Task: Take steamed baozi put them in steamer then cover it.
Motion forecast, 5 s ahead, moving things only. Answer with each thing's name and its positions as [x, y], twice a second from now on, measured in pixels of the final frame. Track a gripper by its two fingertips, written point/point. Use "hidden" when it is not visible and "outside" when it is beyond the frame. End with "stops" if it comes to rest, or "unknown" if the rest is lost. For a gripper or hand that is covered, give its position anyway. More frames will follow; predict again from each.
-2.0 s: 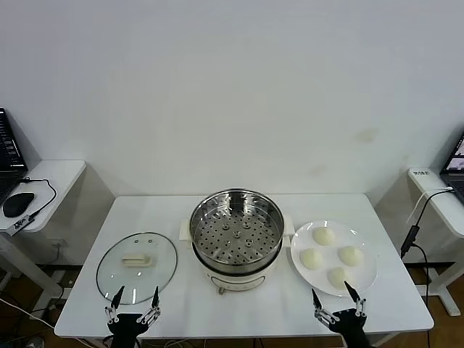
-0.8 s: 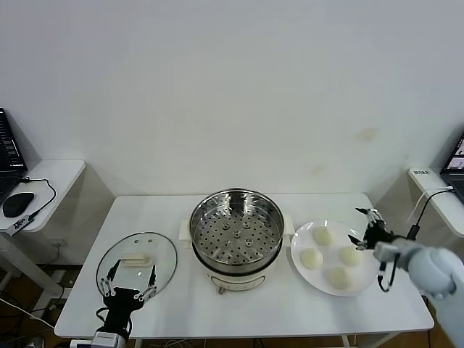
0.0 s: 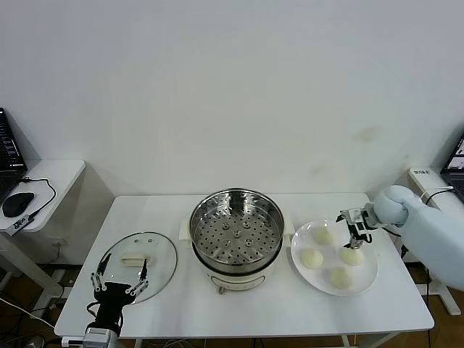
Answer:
white baozi: [324, 236] [324, 236] [324, 236] [326, 228] [322, 197] [292, 201] [261, 204] [231, 208] stops
robot's left gripper: [113, 252]/[148, 258] [108, 251]/[143, 257] [107, 250]/[142, 256] [106, 248]/[142, 254] [111, 244]/[146, 251] [107, 240]/[143, 247] [99, 236]/[136, 242] [97, 234]/[134, 241] [97, 233]/[135, 240] [102, 230]/[139, 237] [107, 231]/[144, 239]
robot's right gripper: [337, 224]/[343, 248] [328, 225]/[334, 247] [324, 228]/[329, 246] [327, 220]/[331, 236] [319, 187]/[325, 205] [271, 173]/[279, 191] [229, 191]/[244, 205] [224, 203]/[241, 213] [220, 201]/[242, 214] [244, 183]/[264, 203] [307, 200]/[320, 228]

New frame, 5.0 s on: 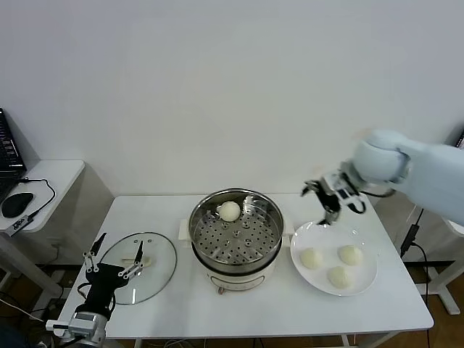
white baozi: [311, 258] [311, 258] [311, 258] [311, 258] [313, 251] [321, 229] [289, 200] [236, 208] [214, 225] [210, 230] [210, 230]
robot's left gripper: [107, 231]/[144, 239] [101, 231]/[138, 239] [97, 232]/[133, 240] [94, 232]/[131, 240] [94, 233]/[130, 240] [97, 230]/[133, 238] [98, 226]/[135, 234] [90, 223]/[129, 230] stops
robot's right gripper: [307, 200]/[320, 228] [327, 228]/[336, 255] [320, 242]/[327, 267] [308, 247]/[314, 270] [310, 247]/[314, 263] [323, 220]/[327, 237] [283, 188]/[287, 208] [231, 204]/[235, 223] [212, 220]/[214, 238] [208, 217]/[211, 242] [232, 201]/[240, 228]

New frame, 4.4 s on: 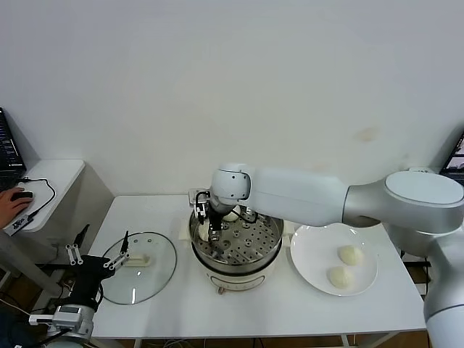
white baozi: [339, 277] [339, 277] [339, 277] [339, 277] [339, 277] [339, 276] [339, 273] [344, 255] [322, 212] [277, 219] [246, 230]
robot's left gripper: [90, 223]/[128, 230] [91, 223]/[129, 230] [96, 224]/[133, 232] [97, 229]/[134, 236] [97, 231]/[134, 239] [93, 232]/[130, 239] [93, 231]/[129, 238] [94, 230]/[131, 237] [95, 229]/[132, 236] [89, 229]/[126, 236] [83, 227]/[122, 233]
robot's right gripper: [208, 220]/[210, 242] [223, 204]/[229, 230] [284, 207]/[294, 234] [332, 237]/[343, 265] [345, 260]/[355, 287] [339, 263]/[347, 288] [335, 267]/[340, 284] [340, 247]/[345, 265] [319, 203]/[324, 222] [264, 197]/[273, 216] [236, 226]/[250, 240]

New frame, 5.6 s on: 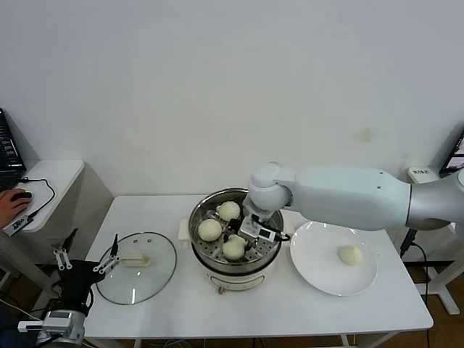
white baozi: [351, 255] [351, 255] [351, 255] [351, 255] [351, 255] [351, 255] [351, 255] [346, 249] [327, 229] [308, 210] [281, 202]
robot's left gripper: [79, 227]/[118, 233] [80, 227]/[119, 233] [83, 225]/[121, 232] [92, 224]/[130, 232] [100, 226]/[136, 234] [98, 229]/[134, 238] [96, 230]/[132, 239] [95, 231]/[131, 239] [95, 229]/[131, 237] [99, 226]/[135, 235] [99, 225]/[135, 234]
robot's right gripper: [226, 244]/[244, 254] [223, 244]/[250, 255] [237, 218]/[261, 236] [305, 195]/[318, 222] [354, 224]/[361, 251] [359, 239]/[363, 265] [351, 244]/[354, 268] [351, 247]/[353, 264] [358, 230]/[360, 248] [331, 193]/[333, 213] [279, 194]/[280, 214]

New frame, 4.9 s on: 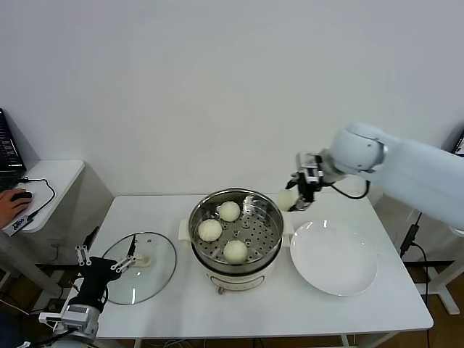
white baozi: [287, 199] [258, 211] [252, 220] [252, 225] stops
robot's left gripper: [99, 226]/[136, 234] [96, 226]/[133, 234] [94, 226]/[131, 233] [95, 227]/[131, 235] [96, 225]/[132, 233] [99, 230]/[135, 237] [95, 235]/[130, 242] [100, 237]/[125, 253] [127, 248]/[135, 266] [130, 246]/[134, 265] [131, 238]/[134, 256]
robot's right gripper: [287, 192]/[289, 212] [258, 205]/[258, 225] [255, 213]/[254, 232] [256, 215]/[255, 236] [257, 205]/[255, 232] [260, 188]/[248, 215] [308, 169]/[280, 185] [387, 207]/[353, 209] [417, 231]/[381, 228] [428, 245]/[391, 240] [431, 252]/[393, 246]

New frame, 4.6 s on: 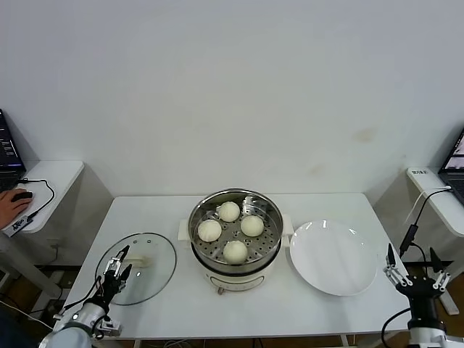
glass lid with cream handle: [137, 268] [137, 268] [137, 268] [132, 264] [121, 253] [110, 242] [138, 229] [183, 221] [218, 220] [234, 223] [236, 226]
robot's left gripper: [130, 245]/[134, 264] [132, 237]/[135, 255] [131, 233]/[135, 250] [134, 239]/[136, 245] [131, 235]/[131, 237] [107, 216]/[108, 218] [127, 195]/[129, 197] [178, 189]/[178, 191] [217, 188]/[217, 190] [233, 194]/[233, 196] [236, 197]/[236, 199]
robot's right gripper: [429, 247]/[391, 242] [431, 252]/[393, 247] [426, 255]/[389, 250] [421, 255]/[384, 250] [410, 253]/[374, 251] [395, 255]/[361, 255] [388, 256]/[355, 257] [372, 256]/[340, 258] [361, 257]/[330, 261] [358, 258]/[328, 262] [357, 258]/[327, 262]

